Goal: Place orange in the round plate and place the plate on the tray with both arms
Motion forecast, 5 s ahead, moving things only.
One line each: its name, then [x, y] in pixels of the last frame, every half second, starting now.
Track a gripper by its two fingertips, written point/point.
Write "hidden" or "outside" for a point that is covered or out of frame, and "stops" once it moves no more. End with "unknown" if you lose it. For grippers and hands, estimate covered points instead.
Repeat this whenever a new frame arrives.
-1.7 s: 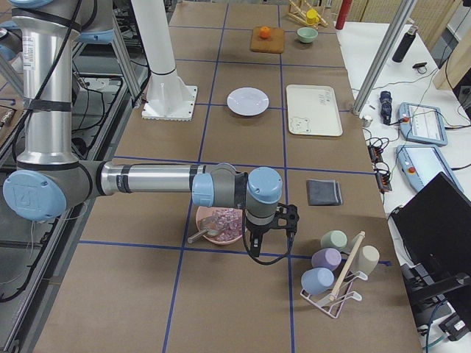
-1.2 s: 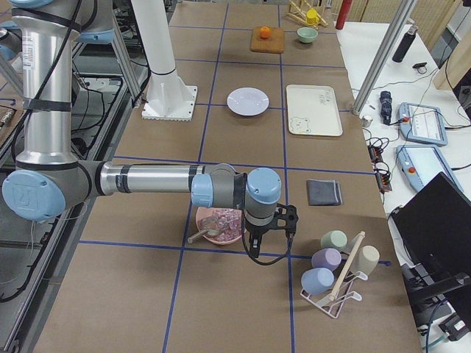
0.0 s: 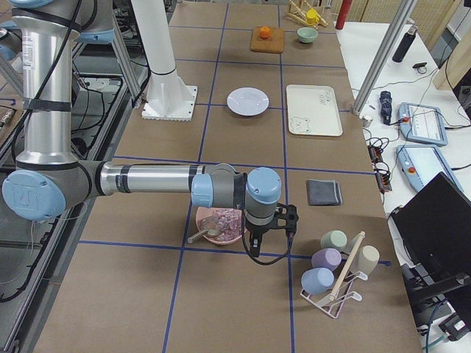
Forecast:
orange: [265, 32] [265, 32] [265, 32] [265, 32] [265, 32] [265, 32] [265, 32] [269, 36] [270, 46] [257, 78] [248, 94]
robot's left gripper: outside/[264, 4] [270, 4]/[269, 10] [273, 17]/[272, 23] [272, 27]/[271, 34] [269, 31]/[268, 37] [264, 32]/[263, 39] [261, 34]/[260, 39] [265, 32]/[265, 36] [268, 52]/[271, 57] [252, 84]/[256, 90] [245, 97]/[249, 104]
robot's right gripper: [257, 226]/[254, 252] [261, 222]/[260, 249] [262, 225]/[260, 251] [264, 223]/[262, 249] [264, 222]/[261, 247] [264, 222]/[261, 247] [264, 219]/[262, 245] [264, 217]/[261, 242] [265, 215]/[260, 241] [267, 214]/[263, 239] [268, 210]/[265, 235]

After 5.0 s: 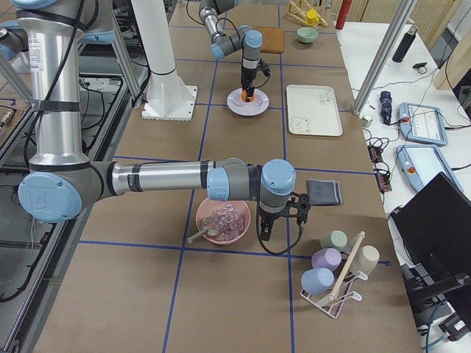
robot's left gripper: [245, 97]/[248, 104] [245, 99]/[248, 105] [245, 100]/[248, 107] [247, 96]/[251, 104] [268, 69]/[271, 76] [294, 34]/[297, 41] [299, 23]/[300, 31] stops
robot's right gripper: [269, 208]/[265, 233] [279, 173]/[277, 196] [279, 150]/[276, 172] [274, 140]/[271, 161] [266, 123]/[263, 141] [262, 106]/[258, 123] [259, 105]/[255, 122] [254, 104]/[250, 120] [251, 102]/[246, 118] [249, 100]/[245, 116] [250, 98]/[245, 114]

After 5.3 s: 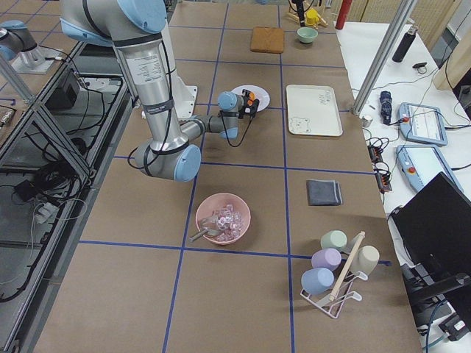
orange: [249, 97] [251, 93] [260, 90] [275, 86] [290, 82] [307, 88] [320, 97] [319, 100] stops
white round plate: [249, 99] [251, 95] [259, 91] [272, 87] [286, 82] [300, 88] [311, 97] [312, 101] stops
robot's left gripper: [300, 20]/[301, 28] [300, 20]/[301, 28] [299, 20]/[301, 28] [299, 20]/[300, 28] [299, 20]/[300, 28] [298, 20]/[299, 28] [298, 20]/[299, 28] [298, 20]/[299, 28] [297, 20]/[298, 28] [293, 20]/[295, 28] [286, 14]/[286, 23]
robot's right gripper: [250, 98]/[246, 113] [250, 100]/[249, 105] [252, 98]/[252, 99] [258, 91]/[258, 91] [279, 87]/[279, 87] [302, 91]/[302, 92] [309, 101]/[309, 101] [308, 104]/[307, 105] [306, 105]/[299, 118] [305, 117]/[300, 133] [294, 163]/[298, 181]

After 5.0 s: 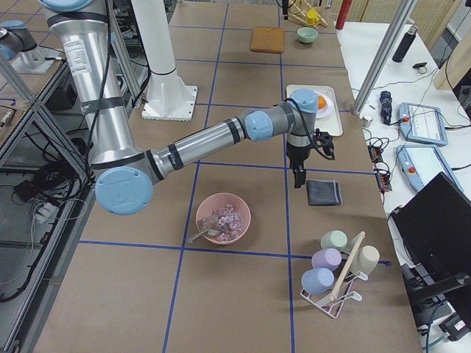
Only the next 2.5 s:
robot's left gripper: [285, 14]/[284, 22] [272, 2]/[270, 9] outside/[263, 3] outside/[260, 3] stops
robot's right gripper: [293, 168]/[298, 187] [269, 223]/[274, 248] [258, 236]/[261, 263] [257, 237]/[258, 264] stops

